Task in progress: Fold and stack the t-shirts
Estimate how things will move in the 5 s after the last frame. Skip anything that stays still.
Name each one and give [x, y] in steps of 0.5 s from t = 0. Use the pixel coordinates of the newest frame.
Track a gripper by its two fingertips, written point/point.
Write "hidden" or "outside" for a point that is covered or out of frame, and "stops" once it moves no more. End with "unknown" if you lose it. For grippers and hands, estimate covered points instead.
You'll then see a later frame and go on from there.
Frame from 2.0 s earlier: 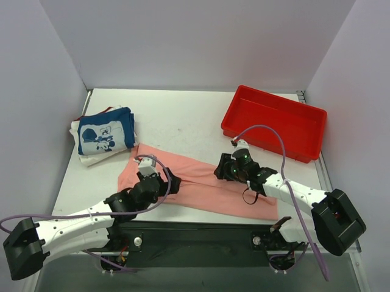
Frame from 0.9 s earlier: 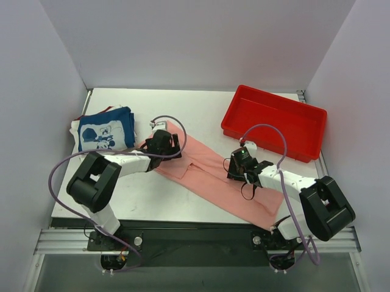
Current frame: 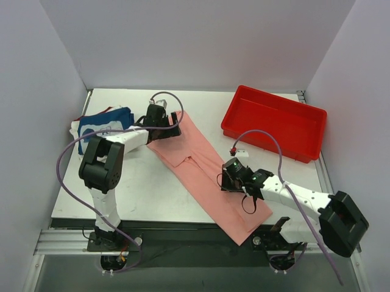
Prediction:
pink t-shirt: [204, 173] [204, 173] [198, 168] [192, 162] [188, 159] stops
robot's left gripper: [164, 135]/[180, 133] [169, 155]/[185, 152] [170, 143]/[184, 139] [168, 131]/[181, 126] [166, 126]/[179, 122] [176, 154]/[193, 156] [167, 194]/[186, 197] [168, 208]/[184, 210] [177, 218]/[189, 219] [175, 219]/[186, 219] [176, 221]/[181, 222]
robot's right gripper: [223, 185]/[233, 185] [228, 196]/[239, 197] [210, 193]/[221, 193] [197, 188]/[208, 188] [195, 196]/[207, 194] [214, 206]/[227, 204] [220, 210]/[230, 209] [223, 211]/[229, 211] [222, 212]/[231, 211] [221, 213]/[230, 212] [222, 215]/[228, 214]

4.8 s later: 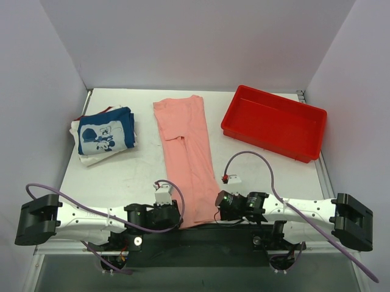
pink t-shirt: [188, 159] [188, 159] [188, 159] [188, 159] [187, 159] [187, 159] [186, 158] [185, 156] [184, 151] [184, 145] [183, 140]
robot's left gripper: [175, 220]/[182, 220] [176, 225]/[176, 225] [175, 226]/[175, 226] [174, 225]/[174, 225] [173, 225]/[173, 225] [171, 224]/[171, 224] [171, 221]/[171, 221] [172, 212]/[172, 212] [170, 199]/[170, 199] [165, 178]/[166, 178] [165, 155]/[165, 155]
robot's right gripper: [221, 214]/[229, 213] [222, 216]/[226, 215] [224, 215]/[227, 215] [221, 215]/[230, 214] [218, 216]/[225, 215] [217, 217]/[221, 217] [217, 217]/[219, 217] [210, 207]/[212, 206] [209, 191]/[211, 191] [201, 168]/[203, 168] [197, 146]/[198, 146]

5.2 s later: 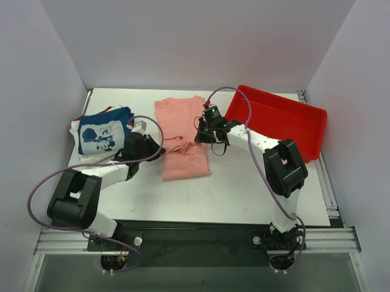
pink t-shirt: [183, 137] [183, 137] [182, 137] [182, 137] [182, 137] [182, 138] [183, 140] [183, 142] [183, 148] [185, 157] [188, 152]
robot's left gripper: [164, 150]/[164, 150] [161, 150]/[163, 149] [153, 144]/[165, 140] [150, 168]/[163, 166] [149, 174]/[162, 171] [150, 177]/[163, 174] [155, 176]/[164, 175] [163, 177]/[163, 177] [160, 180]/[160, 180] [156, 183]/[156, 183] [164, 171]/[164, 171]
robot's right gripper: [195, 140]/[197, 141] [195, 139]/[197, 139] [195, 140]/[206, 141] [204, 161]/[212, 162] [203, 167]/[211, 168] [202, 170]/[206, 171] [202, 171]/[205, 171] [205, 172]/[207, 172] [203, 178]/[206, 178] [207, 185]/[209, 184] [214, 160]/[217, 160]

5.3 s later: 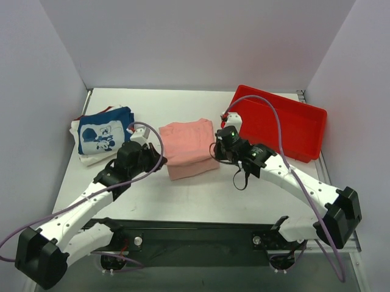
pink t-shirt: [189, 149] [190, 146] [190, 143] [189, 139] [188, 137] [188, 137] [188, 137] [188, 138] [187, 138] [180, 137] [167, 136]
robot's left gripper: [165, 159]/[165, 159] [164, 143]/[164, 143] [164, 134]/[164, 134] [155, 128]/[164, 124] [148, 131]/[161, 127] [159, 150]/[170, 146] [162, 150]/[172, 144] [170, 145]/[179, 141] [175, 145]/[175, 145] [162, 134]/[162, 134] [153, 129]/[153, 129]
robot's right gripper: [215, 149]/[217, 149] [211, 131]/[214, 131] [208, 120]/[210, 120] [199, 113]/[209, 114] [196, 120]/[210, 121] [185, 140]/[198, 140] [186, 143]/[199, 145] [186, 143]/[199, 145] [187, 145]/[199, 146] [195, 150]/[207, 151] [200, 153]/[213, 154]

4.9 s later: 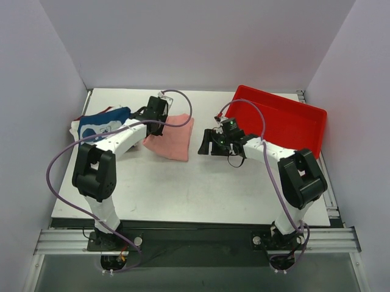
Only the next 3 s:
pink t-shirt: [171, 137] [152, 128] [127, 107] [114, 115] [110, 124] stops
robot's left gripper: [155, 131]/[155, 131] [139, 117]/[139, 117] [119, 96]/[119, 96] [98, 110]/[98, 110] [70, 125]/[90, 117] [81, 135]/[103, 126] [110, 146]/[132, 141]
robot's right gripper: [199, 152]/[212, 153] [201, 153]/[213, 154] [201, 153]/[213, 154] [200, 154]/[213, 154] [202, 153]/[215, 154] [207, 151]/[221, 151] [223, 155]/[238, 155]

